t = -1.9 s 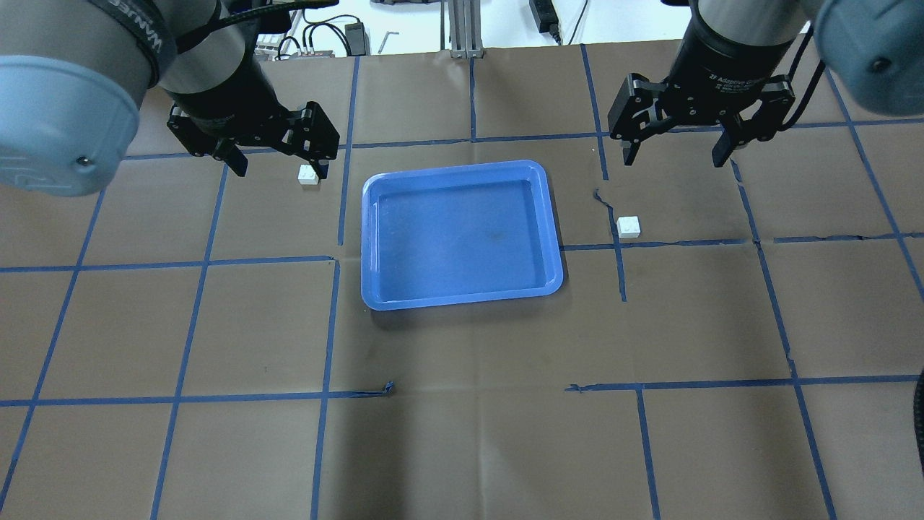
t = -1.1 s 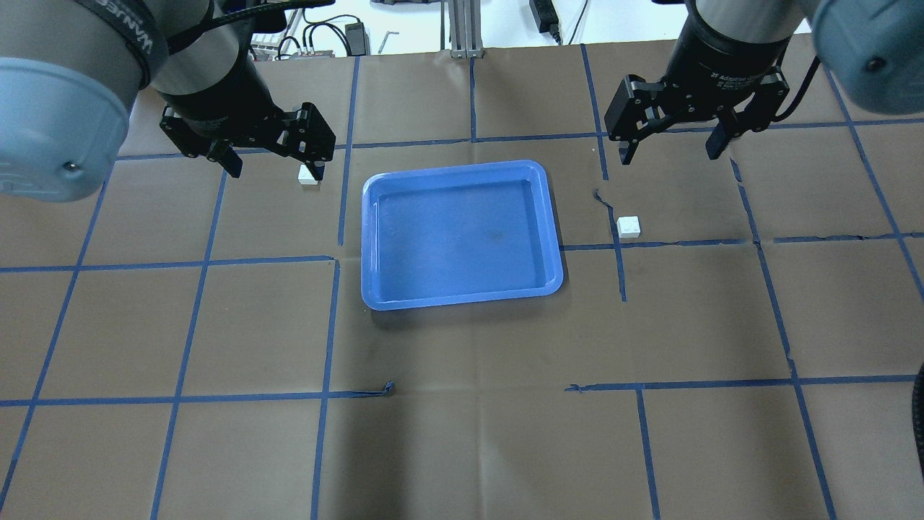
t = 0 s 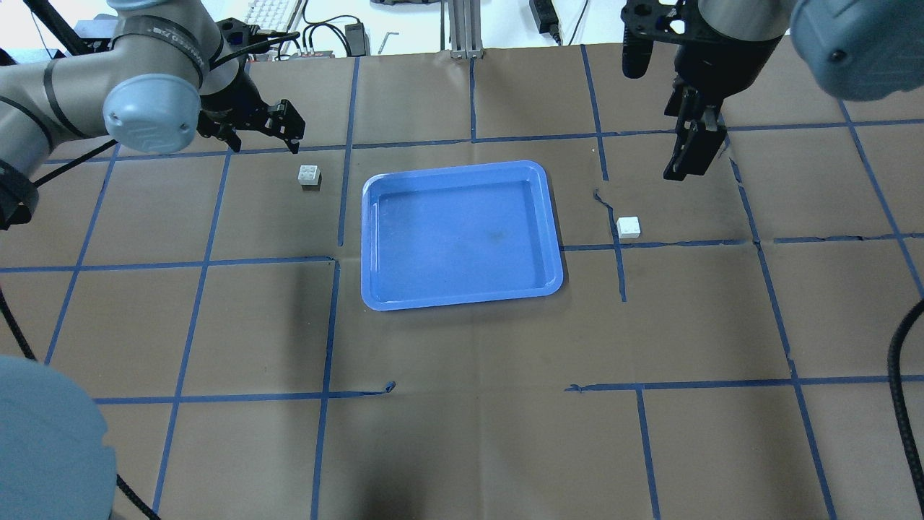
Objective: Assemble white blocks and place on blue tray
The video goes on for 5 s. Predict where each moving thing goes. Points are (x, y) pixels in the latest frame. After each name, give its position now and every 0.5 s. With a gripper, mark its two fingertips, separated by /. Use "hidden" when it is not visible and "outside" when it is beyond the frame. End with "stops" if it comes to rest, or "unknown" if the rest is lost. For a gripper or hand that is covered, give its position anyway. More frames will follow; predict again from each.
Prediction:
white block: (309, 175) (309, 175) (309, 175) (306, 169) hidden (427, 234) (435, 238) (445, 243) (452, 247) stops
white block: (628, 227) (628, 227) (628, 227) (628, 227) (628, 227) (628, 227) (629, 227) (630, 227) (626, 221) (609, 203) (561, 206)
robot's left gripper: (240, 147)/(293, 148) (276, 164)/(320, 167) (290, 177)/(321, 179) (298, 175)/(314, 176) (352, 168)/(368, 175) (410, 221)/(418, 237) (424, 233)/(426, 250) (440, 236)/(442, 254) (443, 221)/(448, 262) (405, 193)/(412, 243) (282, 191)/(306, 242)
robot's right gripper: (671, 177)/(673, 118) (685, 165)/(667, 112) (670, 199)/(657, 150) (652, 229)/(647, 181) (645, 252)/(636, 205) (642, 259)/(634, 213) (638, 257)/(632, 218) (633, 245)/(630, 227) (639, 230)/(636, 212) (632, 208)/(630, 189) (554, 220)/(551, 201)

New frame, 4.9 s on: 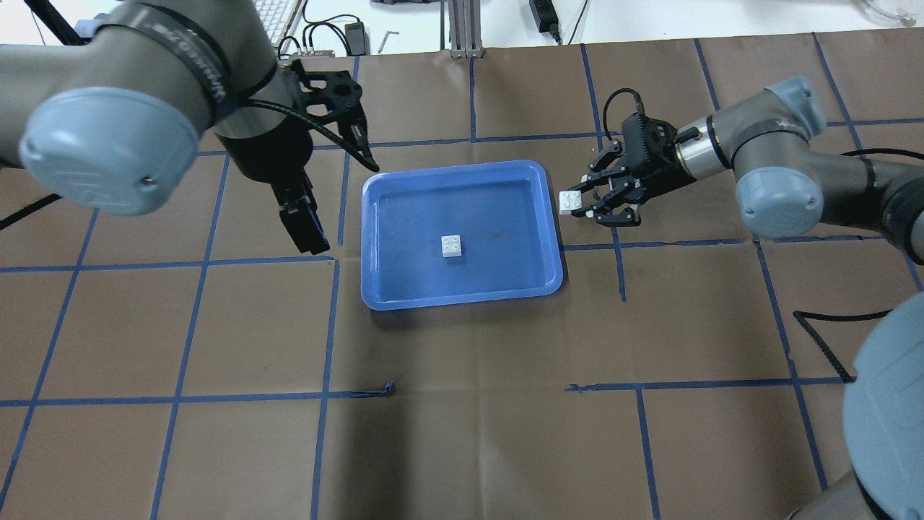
white block: (570, 202) (523, 220) (487, 234) (482, 241) (477, 244) (472, 244) stops
robot's left gripper: (308, 193)/(325, 246) (235, 179)/(295, 204) (220, 166)/(293, 168) (211, 164)/(286, 164) (209, 165)/(285, 166) (211, 167)/(286, 168) stops
robot's right gripper: (574, 215)/(571, 196) (505, 234)/(501, 215) (493, 246)/(490, 228) (488, 254)/(485, 236) (484, 255)/(481, 238) (476, 254)/(474, 237) (475, 254)/(473, 236) (475, 254)/(473, 237) (476, 256)/(473, 235) (479, 250)/(477, 215) (505, 208)/(514, 165)

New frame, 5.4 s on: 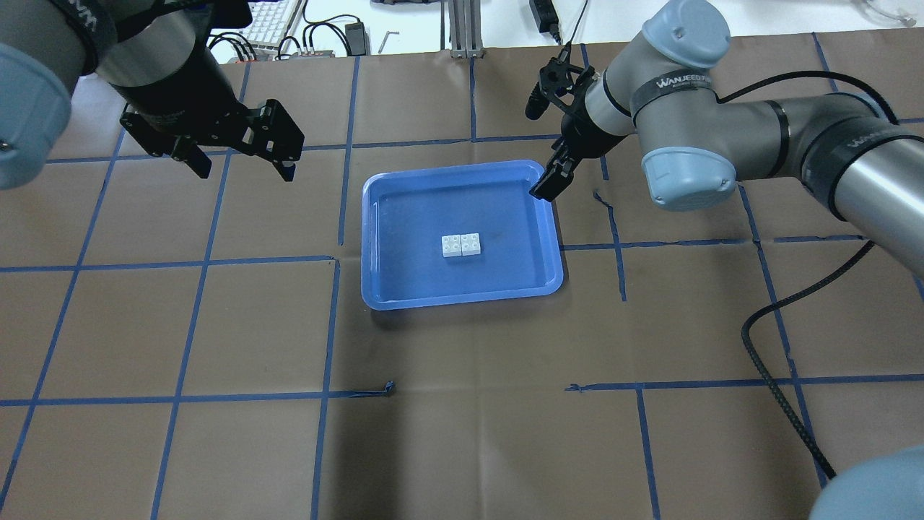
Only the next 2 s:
robot's right gripper: (536, 194)/(557, 153) (574, 179)/(613, 144) (599, 167)/(660, 150) (619, 146)/(694, 143) (637, 153)/(717, 150)

